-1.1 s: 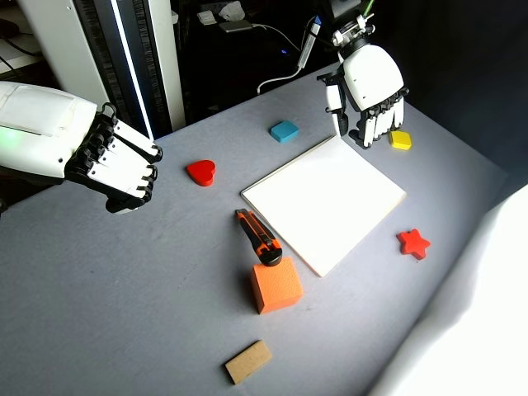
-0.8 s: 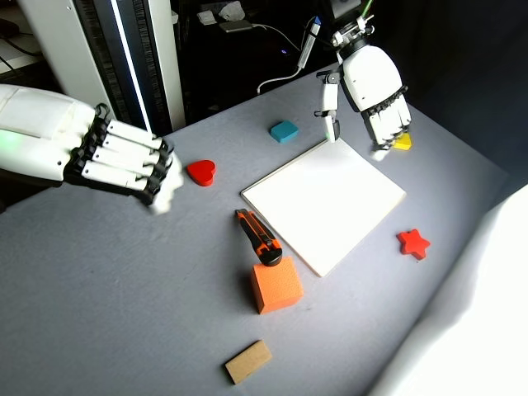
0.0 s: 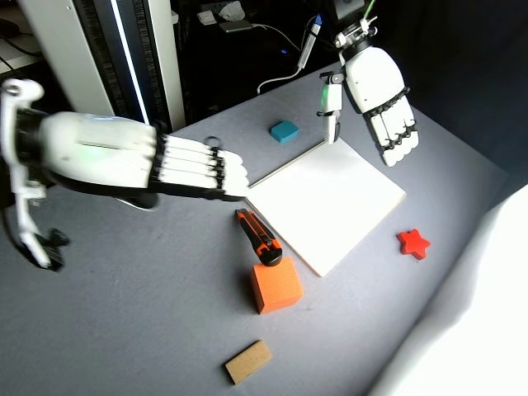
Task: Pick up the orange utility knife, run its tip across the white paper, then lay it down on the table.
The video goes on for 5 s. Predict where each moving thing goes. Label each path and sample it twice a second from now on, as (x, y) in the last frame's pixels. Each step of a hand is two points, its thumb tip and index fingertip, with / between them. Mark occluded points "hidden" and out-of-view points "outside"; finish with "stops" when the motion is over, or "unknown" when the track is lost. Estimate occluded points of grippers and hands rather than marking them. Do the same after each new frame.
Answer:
orange and black utility knife: (260, 238) (260, 238) (260, 238) (260, 238) (260, 238) (260, 240) (260, 239) (248, 232) (259, 213) (295, 181) (300, 173)
left robot hand: (153, 204)/(239, 161) (205, 222)/(280, 186) (228, 238)/(302, 210) (219, 247)/(290, 223) (231, 254)/(300, 229) (238, 255)/(295, 233) (250, 253)/(286, 240) (252, 262)/(266, 243) (261, 247)/(279, 230) (300, 216)/(311, 203) (319, 202)/(321, 189)
right robot hand: (330, 143)/(389, 164) (320, 142)/(378, 167) (318, 142)/(375, 168) (315, 147)/(372, 172) (315, 147)/(371, 173) (311, 148)/(367, 175) (313, 148)/(369, 175) (314, 148)/(370, 175) (312, 149)/(369, 176) (329, 153)/(388, 176) (335, 153)/(392, 177)

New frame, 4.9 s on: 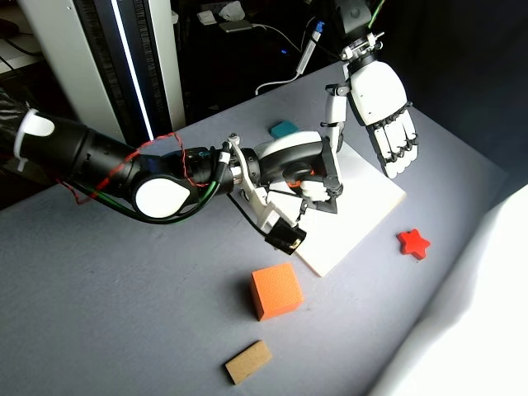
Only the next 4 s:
orange and black utility knife: (300, 171) (299, 181) (290, 186) (270, 197) (265, 201) (242, 222) (231, 234) (223, 242) (213, 242)
orange cube: (276, 291) (276, 291) (276, 291) (276, 291) (276, 291) (276, 291) (282, 291) (288, 291) (290, 290)
left robot hand: (320, 200)/(322, 188) (317, 208)/(318, 194) (309, 211)/(309, 198) (289, 230)/(288, 211) (282, 240)/(292, 221) (248, 255)/(270, 230) (232, 259)/(271, 233) (218, 258)/(273, 233) (208, 250)/(248, 219)
right robot hand: (334, 153)/(391, 177) (338, 154)/(395, 177) (337, 154)/(394, 176) (338, 154)/(395, 176) (339, 154)/(395, 176) (338, 154)/(395, 176) (337, 154)/(394, 177) (337, 154)/(390, 175) (337, 153)/(374, 169)

